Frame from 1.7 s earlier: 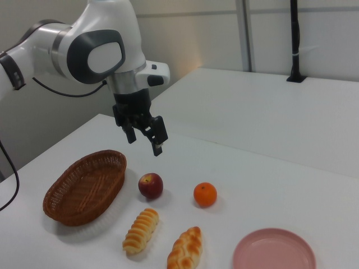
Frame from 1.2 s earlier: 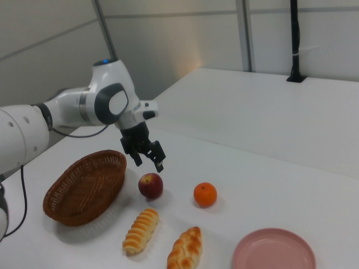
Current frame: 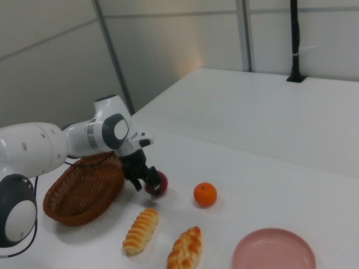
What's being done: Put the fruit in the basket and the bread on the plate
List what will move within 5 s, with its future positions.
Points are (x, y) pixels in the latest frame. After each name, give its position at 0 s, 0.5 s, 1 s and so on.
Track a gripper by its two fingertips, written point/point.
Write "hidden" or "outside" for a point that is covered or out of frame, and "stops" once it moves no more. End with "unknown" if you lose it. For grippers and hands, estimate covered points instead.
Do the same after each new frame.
red apple: (156, 183) (160, 178) (160, 171) (150, 163) (140, 155) (126, 153) (98, 176) (96, 180) (95, 184) hidden hidden
ridged bread roll: (141, 231) (141, 231) (141, 231) (141, 231) (141, 231) (141, 231) (141, 231) (141, 231) (141, 231) (141, 230) (162, 210)
gripper: (157, 193)/(140, 189) (155, 194)/(138, 189) (164, 177)/(147, 172) (166, 180)/(150, 175) (168, 179)/(155, 175) (126, 155)/(113, 151) (100, 171)/(85, 169) (116, 173)/(98, 173) (142, 210)/(121, 208) (146, 236)/(125, 234) (168, 219)/(157, 216)

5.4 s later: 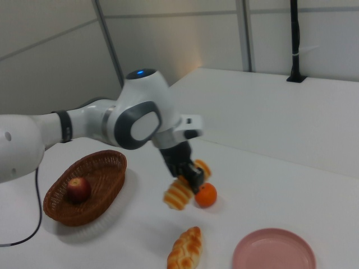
ridged bread roll: (187, 184) (245, 231) (278, 258) stops
orange: (205, 194) hidden hidden (205, 194) (205, 194) (205, 194) (199, 189) (184, 176) (169, 163) (141, 174) (113, 185)
gripper: (196, 192)/(192, 190) (268, 249)/(264, 245) (295, 264)/(283, 255) (291, 251)/(264, 233) (250, 217)/(227, 204) (218, 195)/(198, 184) (209, 195)/(190, 185) (213, 197)/(198, 190) (178, 168)/(163, 161) (129, 165)/(115, 159) (101, 169)/(86, 162)

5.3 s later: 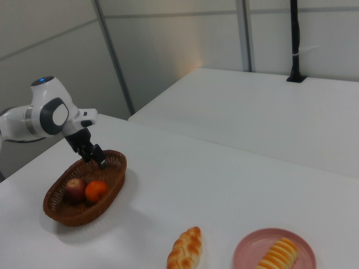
braided bread loaf: (185, 253) (185, 253) (185, 253) (185, 253) (185, 253) (187, 253) (195, 250) (203, 248) (203, 248) (207, 242) (217, 230)
gripper: (103, 167)/(88, 160) (142, 171)/(125, 163) (184, 208)/(162, 199) (196, 238)/(172, 229) (200, 255)/(175, 247) (198, 252)/(181, 245) (215, 224)/(211, 222) (236, 224)/(231, 221) (217, 239)/(199, 229) (206, 250)/(183, 239) (211, 250)/(195, 242)

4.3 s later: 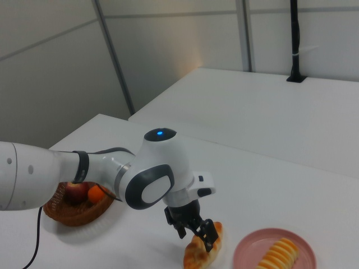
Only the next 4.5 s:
braided bread loaf: (203, 248) (213, 235) (222, 223) (238, 229) (251, 243) stops
gripper: (208, 248)/(184, 236) (210, 254)/(188, 244) (218, 235)/(208, 229) (240, 216)/(234, 211) (253, 244)/(245, 238) (263, 238)/(241, 225) (249, 224)/(223, 210) (177, 195)/(151, 184) (158, 175)/(131, 165) (151, 172)/(125, 162)

